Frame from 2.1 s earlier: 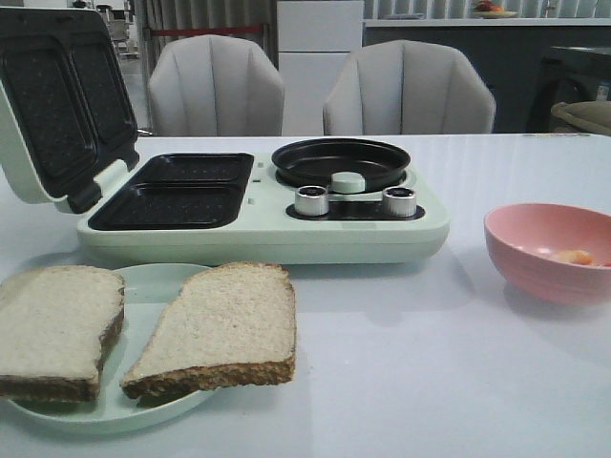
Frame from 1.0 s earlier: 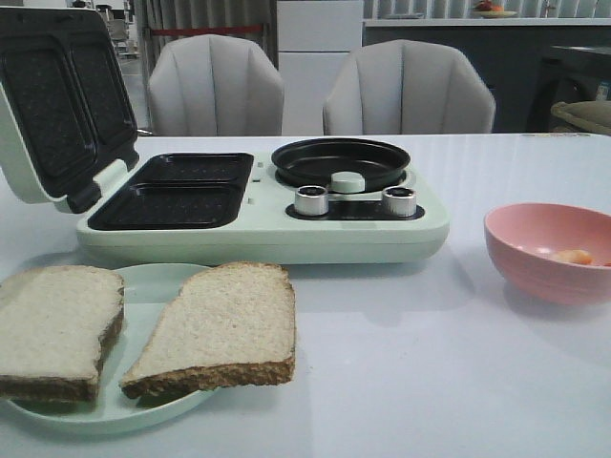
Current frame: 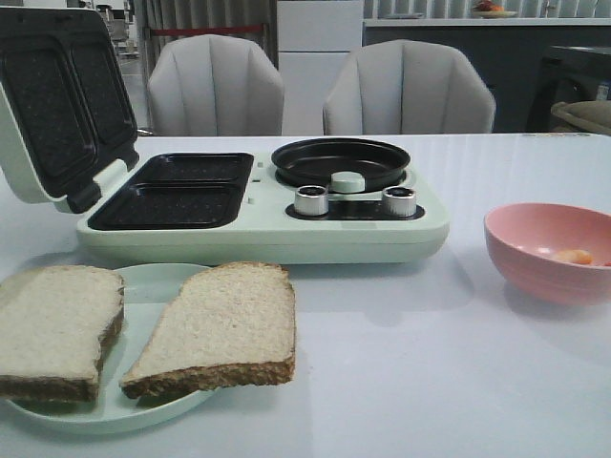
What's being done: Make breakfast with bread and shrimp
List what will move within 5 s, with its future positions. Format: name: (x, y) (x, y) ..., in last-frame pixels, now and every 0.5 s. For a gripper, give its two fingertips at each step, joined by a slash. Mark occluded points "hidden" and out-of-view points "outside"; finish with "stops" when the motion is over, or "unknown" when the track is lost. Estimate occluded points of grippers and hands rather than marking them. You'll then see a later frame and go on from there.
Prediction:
bread slice: (55, 330) (55, 330) (55, 330) (55, 330) (55, 330) (56, 331) (57, 332) (66, 304) (87, 235) (108, 166) (148, 102)
robot's left gripper: outside outside outside outside outside outside outside outside outside (34, 142)/(34, 165) (77, 21)/(80, 41)

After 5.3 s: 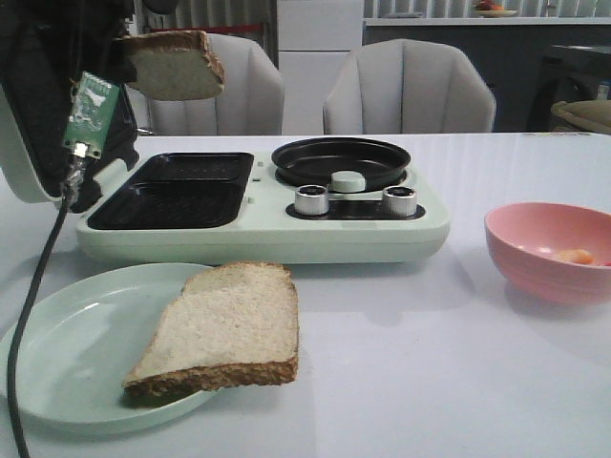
bread slice: (172, 65) (188, 118) (202, 161) (202, 164) (203, 167) stops
robot's left gripper: (122, 48)/(125, 65) (170, 130)/(171, 143) (166, 159)/(167, 177) (163, 130)/(168, 182) (146, 122)/(175, 170) (93, 37)/(146, 80) outside outside stops

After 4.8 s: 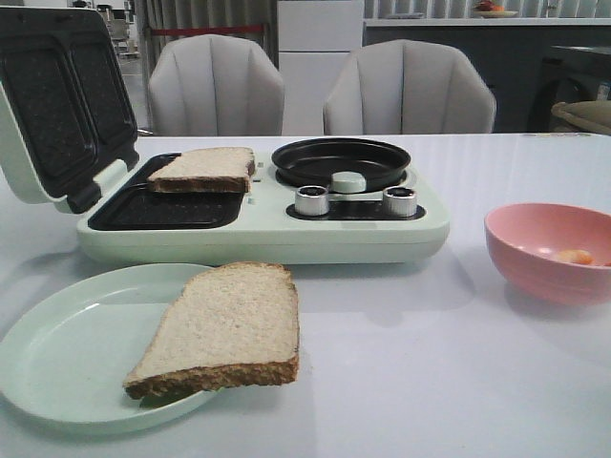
bread slice: (223, 329) (223, 329) (223, 329) (223, 329) (223, 329) (213, 333) (189, 209) (174, 161) (170, 161) (172, 171) (175, 182)
robot's right gripper: outside outside outside (384, 222)/(456, 248) (266, 271)/(326, 305) (247, 284)/(270, 301) (211, 147)/(230, 165) (182, 84)/(199, 100) (182, 119)/(219, 148) (194, 52)/(244, 74) outside

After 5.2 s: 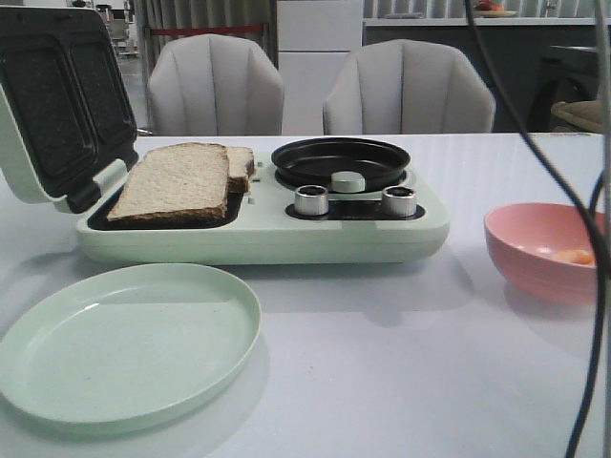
mint green sandwich maker lid: (60, 106) (60, 106) (60, 106) (60, 106) (60, 106) (60, 106) (60, 106) (60, 106) (90, 111) (138, 126) (172, 164)
robot's left gripper: outside outside outside outside outside outside outside outside (1, 32)/outside (149, 49)/(166, 31) (221, 111)/(236, 100)

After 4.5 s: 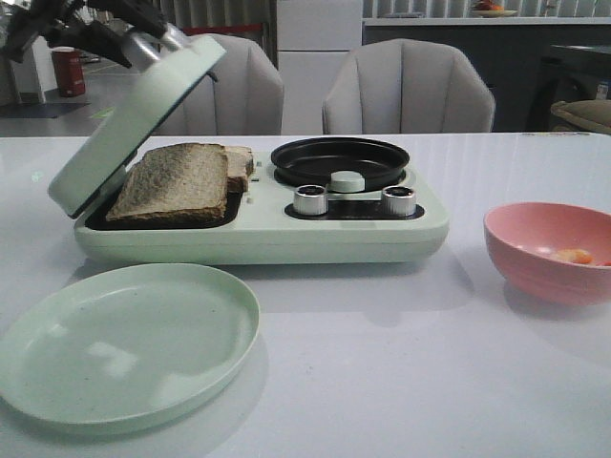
mint green sandwich maker lid: (136, 123) (172, 164) stops
robot's left gripper: (142, 45)/(159, 26) (221, 111)/(236, 100) (212, 118)/(255, 97) outside outside outside stops

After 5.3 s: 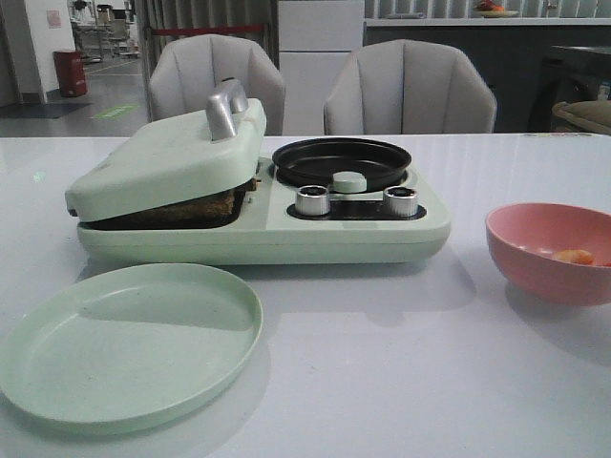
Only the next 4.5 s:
pink bowl: (558, 253) (558, 253) (560, 251) (542, 204) (493, 95) (386, 45) (359, 72) (342, 88) (364, 62) (387, 35)
shrimp: (575, 259) (575, 259) (576, 257) (554, 236) hidden (388, 78) (363, 114) (344, 144) (346, 154) (348, 165)
robot's right gripper: outside outside (595, 238)/outside (600, 209)/outside (534, 92)/(551, 95) (422, 23)/(437, 25) (414, 10)/(430, 9) (366, 59)/(378, 46) (347, 61)/(355, 46) (398, 27)/(413, 19)

